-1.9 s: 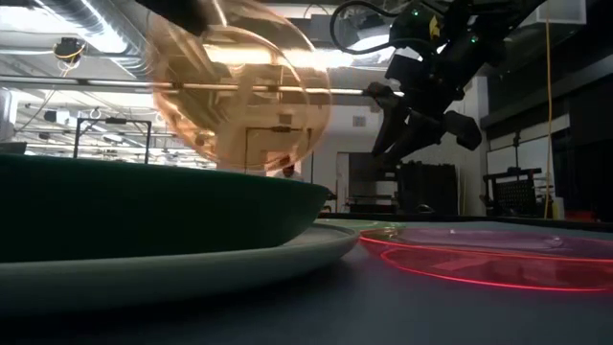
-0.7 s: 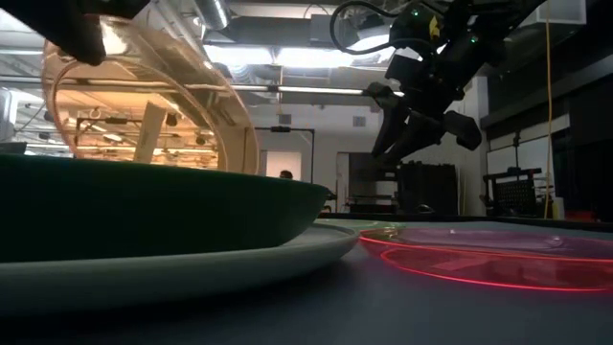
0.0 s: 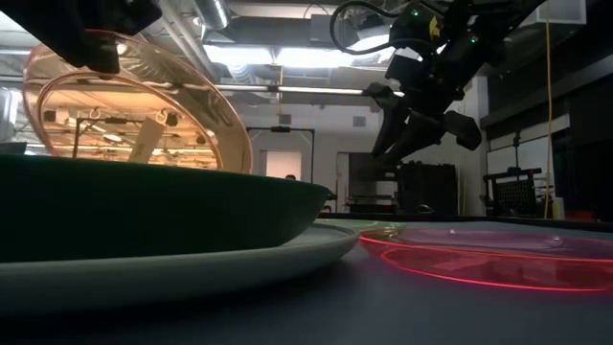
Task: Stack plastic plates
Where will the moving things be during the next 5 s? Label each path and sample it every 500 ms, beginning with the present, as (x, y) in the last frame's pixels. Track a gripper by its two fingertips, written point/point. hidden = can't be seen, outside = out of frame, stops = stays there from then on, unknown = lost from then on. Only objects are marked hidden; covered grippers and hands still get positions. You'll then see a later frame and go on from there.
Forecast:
robot's left gripper: (104, 75)/(80, 64) (123, 60)/(97, 44) (146, 23)/(118, 2) (193, 50)/(177, 36) (233, 73)/(223, 66) (262, 95)/(257, 92) (270, 112)/(267, 111) (275, 116)/(273, 116) stops
robot's right gripper: (384, 163)/(375, 157) (384, 163)/(374, 157) (384, 163)/(375, 157) (384, 163)/(375, 157) (384, 161)/(374, 155) (381, 159)/(374, 156) (380, 181)/(375, 180) (378, 180)/(366, 177) (407, 200)/(390, 191) (416, 211)/(398, 203) (396, 234)/(379, 224)

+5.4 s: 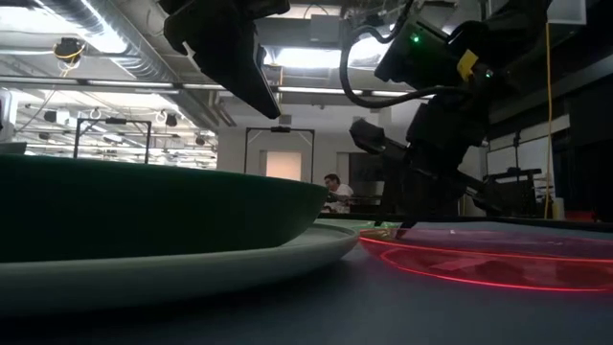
translucent light green plastic plate: (351, 228) (345, 226) (318, 210) (290, 185) (281, 174) (275, 168) (270, 164) (266, 164) stops
robot's left gripper: (276, 116)/(274, 116) (276, 116)/(274, 116) (277, 117)/(275, 117) (280, 122)/(279, 122) (275, 131)/(274, 132) (268, 136)/(268, 138) (249, 146)/(246, 148) stops
robot's right gripper: (392, 242)/(376, 232) (384, 239)/(383, 238) (359, 215)/(359, 215) (329, 184)/(329, 184) (316, 166)/(316, 166) (313, 160)/(313, 160) (306, 149)/(306, 149) (306, 149)/(306, 149) (305, 151)/(305, 151) (309, 156)/(302, 149) (325, 171)/(317, 165)

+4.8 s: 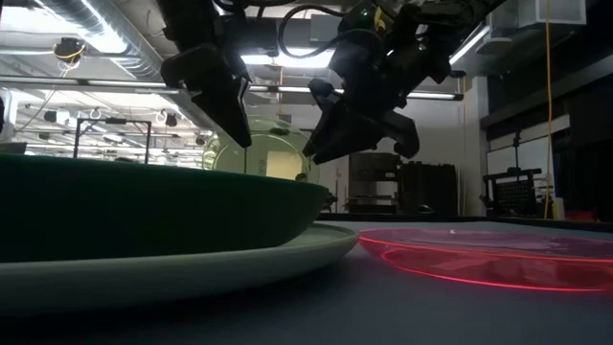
translucent light green plastic plate: (262, 166) (261, 162) (259, 153) (229, 119) (200, 85) (176, 90) (156, 121) (156, 129) (153, 138) hidden hidden
robot's left gripper: (248, 145)/(247, 145) (246, 143)/(245, 143) (237, 130)/(236, 130) (203, 88)/(201, 88) (141, 39)/(138, 39) (101, 64)/(98, 65) (84, 98)/(80, 98) (94, 106)/(91, 106) (93, 121)/(63, 117) (28, 130)/outside (75, 137)/(43, 128)
robot's right gripper: (314, 160)/(306, 154) (341, 182)/(332, 177) (345, 173)/(338, 167) stops

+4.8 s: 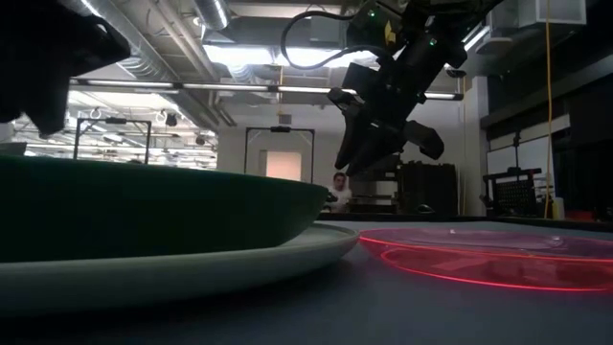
translucent pink plastic plate: (500, 257) (500, 257) (500, 257) (500, 257) (500, 257) (500, 257) (508, 241) (517, 225) (525, 255) (511, 211) (366, 127)
robot's left gripper: (45, 132)/(3, 122) (105, 142)/(83, 135) (107, 142)/(85, 135) (107, 142)/(85, 135) (109, 141)/(87, 133) (109, 140)/(87, 132) (114, 137)/(92, 128) (114, 137)/(93, 128) (114, 137)/(93, 128) (98, 141)/(73, 133) (57, 139)/(25, 133)
robot's right gripper: (347, 174)/(339, 168) (349, 166)/(339, 164) (396, 169)/(379, 168) (441, 173)/(424, 179) (450, 225)/(433, 229) (451, 234)/(435, 239) (457, 249)/(440, 254) (446, 252)/(444, 253) (436, 243)/(435, 243) (407, 177)/(407, 177) (324, 96)/(324, 96)

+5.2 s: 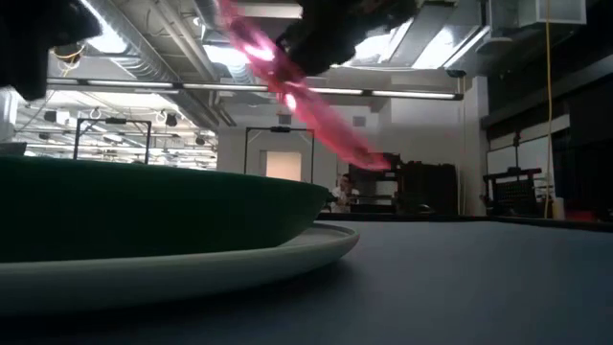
translucent pink plastic plate: (299, 88) (209, 61) (168, 115) (161, 127) (160, 133) (156, 144) hidden hidden hidden hidden hidden
robot's left gripper: (32, 101)/outside (23, 65)/outside (17, 67)/outside (16, 68)/outside (19, 69)/outside (19, 69)/outside (39, 69)/(10, 55) (160, 62)/(152, 58) (239, 40)/(239, 36) outside outside
robot's right gripper: (279, 76)/(279, 76) (230, 48)/(230, 48) (204, 95)/(204, 95) (201, 120)/(201, 120) (202, 121)/(202, 121) (204, 121)/(201, 122) (206, 122)/(202, 124) (224, 117)/(221, 117) (278, 69)/(278, 69) (340, 19)/(340, 19) (392, 31)/(392, 31)

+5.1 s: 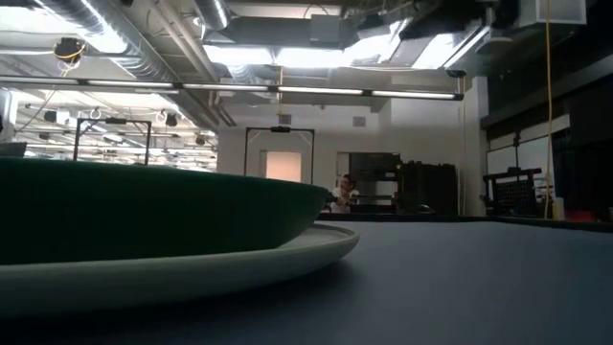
robot's left gripper: outside (160, 28)/(158, 20) (160, 58)/(158, 51) (161, 78)/(159, 73) (162, 93)/(161, 90) (162, 93)/(161, 90) (162, 93)/(161, 90) (162, 93)/(161, 90) (159, 84)/(152, 81) (163, 92)/(156, 90) (164, 93)/(157, 90)
robot's right gripper: (399, 36)/(399, 36) (437, 40)/(437, 40) (456, 61)/(456, 61) (463, 87)/(463, 87) (474, 73)/(474, 73) (488, 73)/(488, 73) (478, 89)/(478, 89) (476, 97)/(476, 97) stops

